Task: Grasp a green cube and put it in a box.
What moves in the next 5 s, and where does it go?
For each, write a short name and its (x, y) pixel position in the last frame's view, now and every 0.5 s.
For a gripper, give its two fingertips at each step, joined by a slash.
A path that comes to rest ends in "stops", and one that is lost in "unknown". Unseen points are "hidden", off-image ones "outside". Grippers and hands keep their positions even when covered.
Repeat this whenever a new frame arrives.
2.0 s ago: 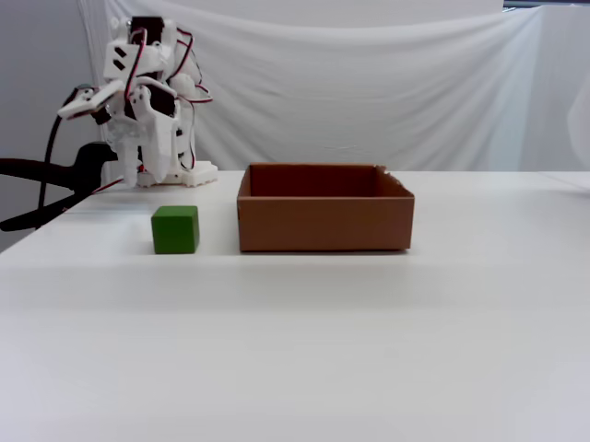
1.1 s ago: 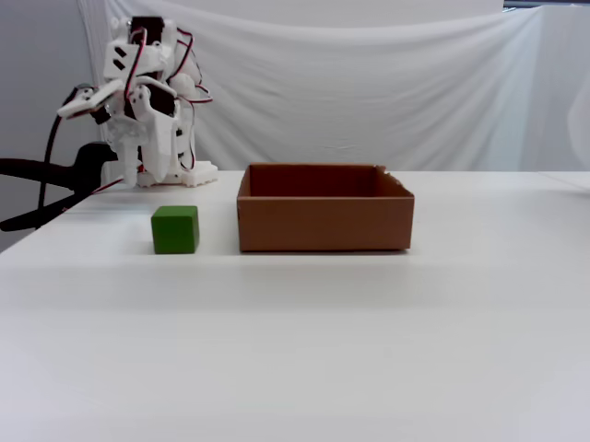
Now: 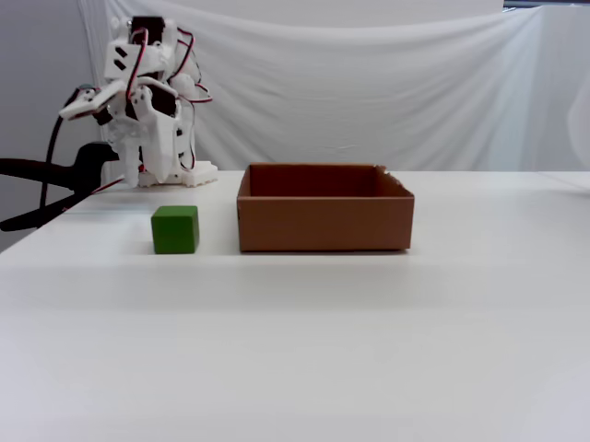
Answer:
gripper: (133, 186)/(162, 181) (128, 180)/(170, 175) (127, 180)/(177, 173) (136, 192)/(190, 189) (145, 202)/(202, 200) (152, 213)/(212, 211) (154, 221)/(216, 219) (157, 226)/(214, 226) (157, 228)/(211, 229) (157, 230)/(208, 229) (156, 230)/(205, 228)

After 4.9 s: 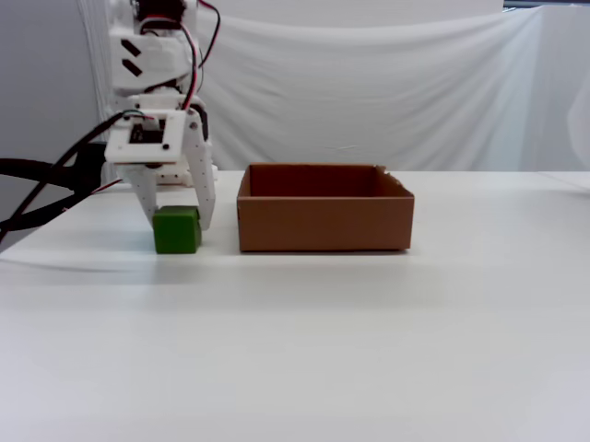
green cube: (177, 229) (182, 211) (223, 149) (290, 138) (309, 172) (320, 197) (322, 203) stops
gripper: (157, 231)/(206, 229) (161, 212)/(210, 211) (202, 151)/(249, 150) (268, 141)/(313, 136) (284, 172)/(330, 168) (296, 198)/(339, 192) (293, 196)/(336, 189) (263, 163)/(311, 160) (165, 158)/(204, 149) (132, 181)/(163, 175) (130, 187)/(159, 181)

